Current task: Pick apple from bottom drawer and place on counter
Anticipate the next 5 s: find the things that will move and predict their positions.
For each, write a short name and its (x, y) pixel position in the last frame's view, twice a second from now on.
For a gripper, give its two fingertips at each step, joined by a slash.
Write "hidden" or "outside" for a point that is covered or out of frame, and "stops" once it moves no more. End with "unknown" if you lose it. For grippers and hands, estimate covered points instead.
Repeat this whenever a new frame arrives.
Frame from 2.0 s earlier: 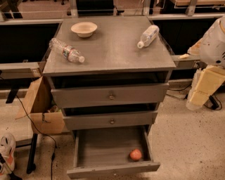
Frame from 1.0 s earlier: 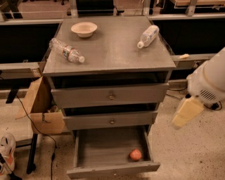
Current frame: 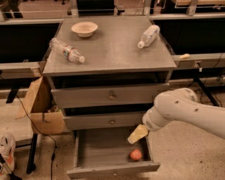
robot gripper with yellow fingers: (130, 141)/(148, 118) (128, 140)/(147, 119) (127, 141)/(147, 121) (126, 151)/(147, 137) (122, 153)/(143, 145) (116, 150)/(137, 144) (111, 143)/(133, 138) (111, 144)/(133, 139) (112, 144)/(135, 141) (115, 144)/(138, 142) (117, 144)/(140, 145)

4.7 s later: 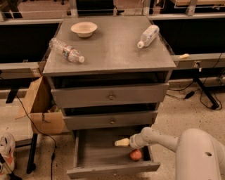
red apple: (136, 155) (136, 155) (136, 155) (136, 155) (136, 155) (134, 155) (133, 154) (135, 150) (144, 141) (155, 132) (168, 121)
robot gripper with yellow fingers: (116, 143)/(139, 143) (118, 145)/(141, 146) (119, 147)/(142, 150) (120, 149)/(143, 154) (120, 152)/(143, 156) (125, 154)/(140, 157) (127, 154)/(139, 157) (128, 150)/(141, 153) (137, 141)/(149, 145) (148, 133)/(160, 136) (160, 122)/(174, 125)

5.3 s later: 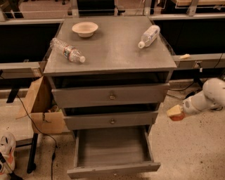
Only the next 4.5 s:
red apple: (177, 114) (183, 94) (183, 80) (179, 68) (175, 57) (165, 50) (148, 40) (143, 43) (139, 45) (136, 47)
robot gripper with yellow fingers: (168, 114)/(183, 117) (172, 94)/(190, 98) (171, 79)/(189, 85) (167, 68)/(186, 74) (163, 56)/(182, 63) (154, 48)/(172, 56) (138, 37)/(155, 47) (134, 39)/(150, 49) (129, 41)/(145, 51) (126, 43)/(142, 53)

